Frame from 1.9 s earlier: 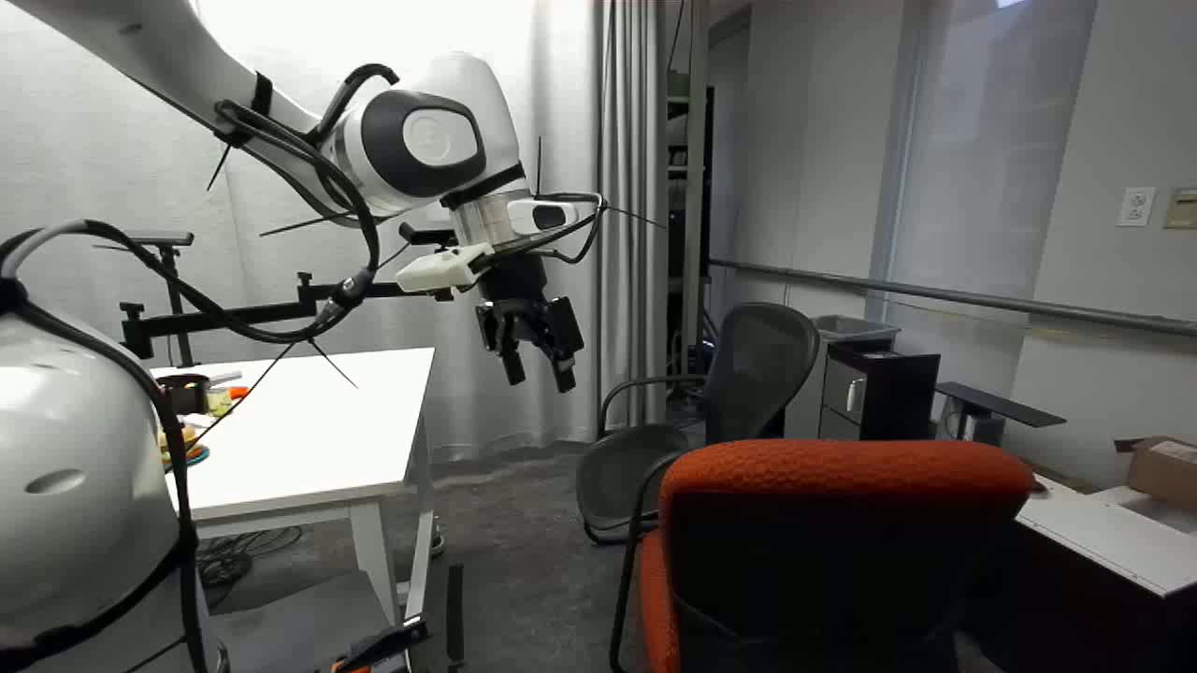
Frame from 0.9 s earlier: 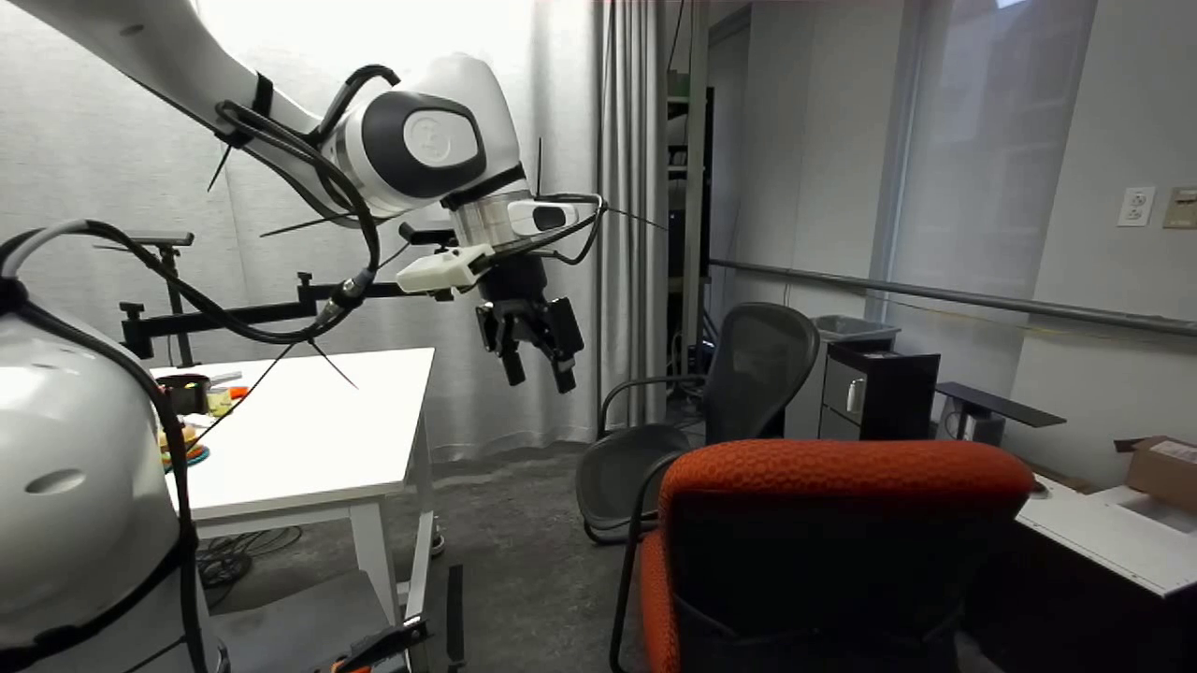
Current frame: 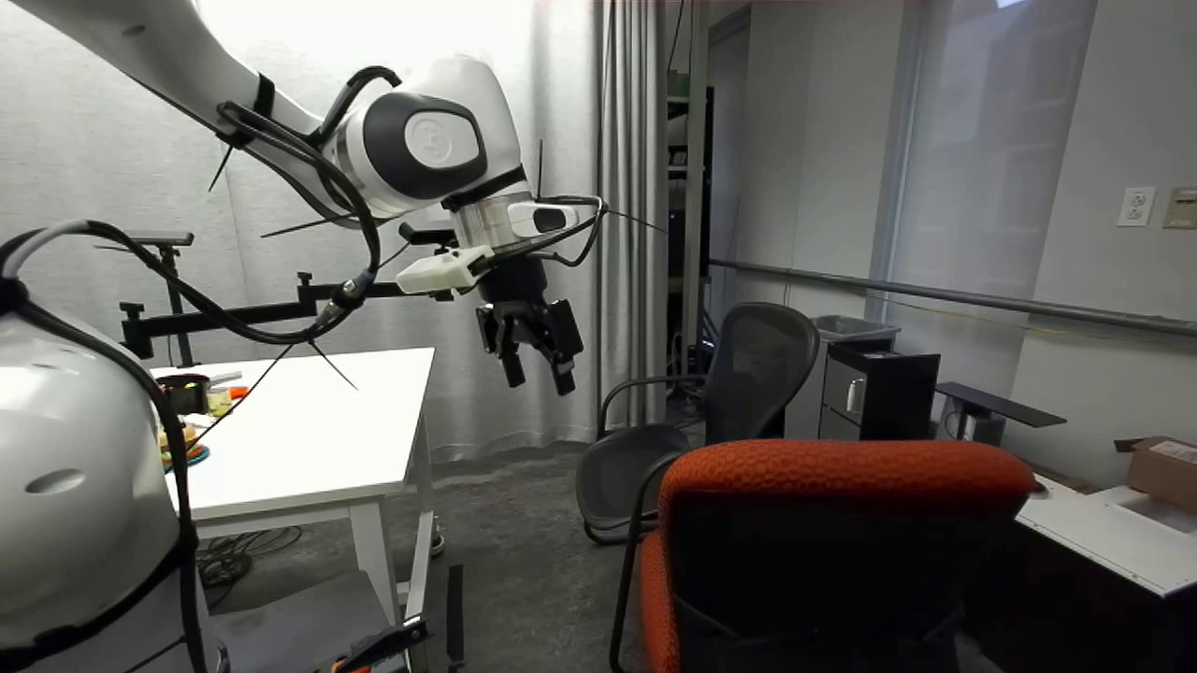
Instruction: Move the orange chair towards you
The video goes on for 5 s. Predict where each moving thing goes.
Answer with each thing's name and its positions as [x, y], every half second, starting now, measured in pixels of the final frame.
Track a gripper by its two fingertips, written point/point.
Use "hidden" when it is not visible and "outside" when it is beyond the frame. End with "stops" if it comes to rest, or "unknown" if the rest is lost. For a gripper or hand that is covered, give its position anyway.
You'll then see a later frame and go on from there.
gripper: [567, 389]/[521, 384] [560, 399]/[514, 394] [570, 400]/[520, 403] [681, 435]/[620, 442] [783, 425]/[720, 434] [835, 394]/[775, 407] [878, 452]/[814, 453] [895, 469]/[831, 463] [892, 467]/[829, 460] [860, 467]/[800, 461] [858, 484]/[800, 474]

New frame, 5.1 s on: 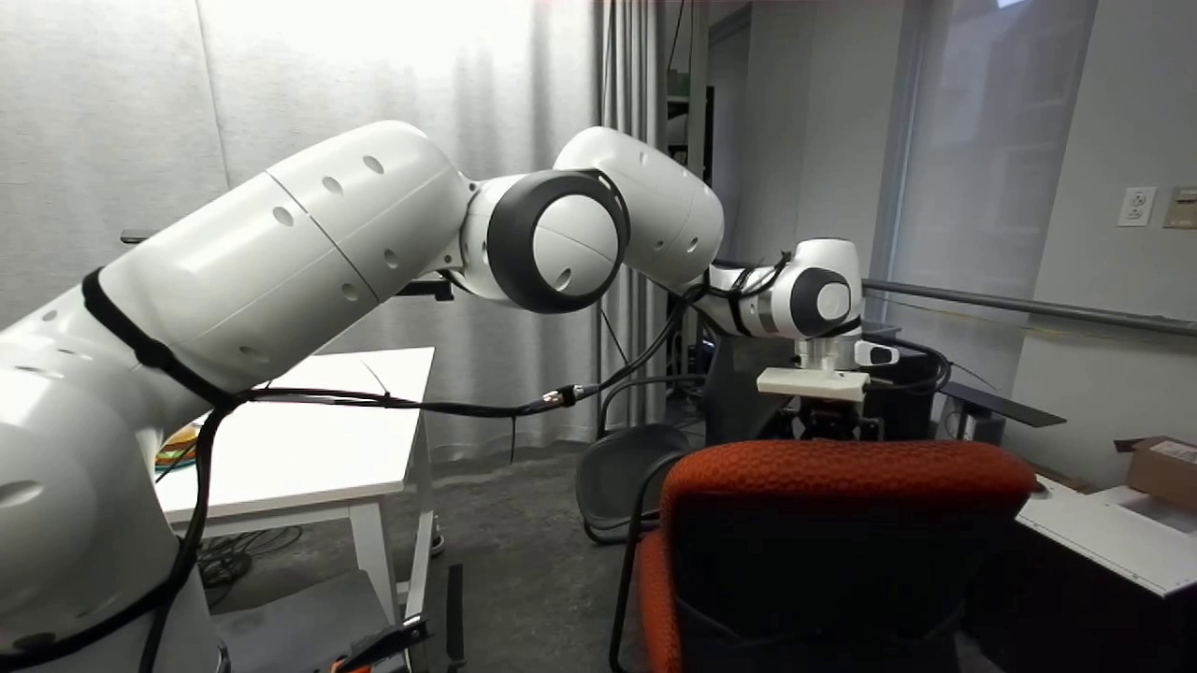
orange chair: [830, 565] [830, 565] [830, 565] [830, 565] [830, 565] [822, 568] [819, 573] stops
gripper: [857, 486]/[806, 476] [848, 489]/[833, 485] [812, 489]/[812, 489] [800, 475]/[800, 475] [796, 467]/[796, 467] [786, 479]/[785, 479] [769, 494]/[769, 494] [747, 497]/[747, 497] [739, 494]/[739, 493] [793, 420]/[772, 412] [783, 415]/[770, 411]

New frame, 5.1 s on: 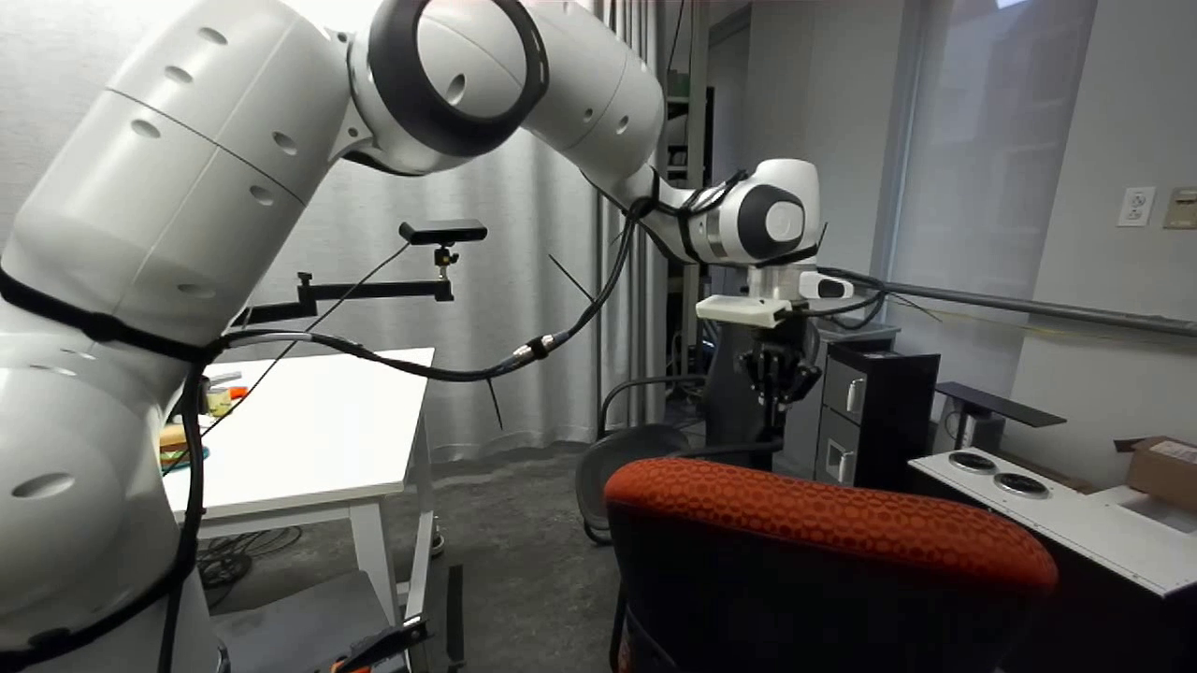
orange chair: [816, 578] [817, 579] [817, 580] [820, 580] [823, 580] [824, 580] [827, 581] [832, 584] stops
gripper: [781, 425]/[772, 422] [764, 473]/[763, 473] [712, 467]/[712, 466] [701, 472]/[701, 472] [693, 471]/[693, 471] [689, 472]/[689, 471] [694, 476]/[694, 476] [707, 484]/[706, 483] [718, 491]/[717, 491] [717, 506]/[716, 505] [716, 510]/[712, 509]

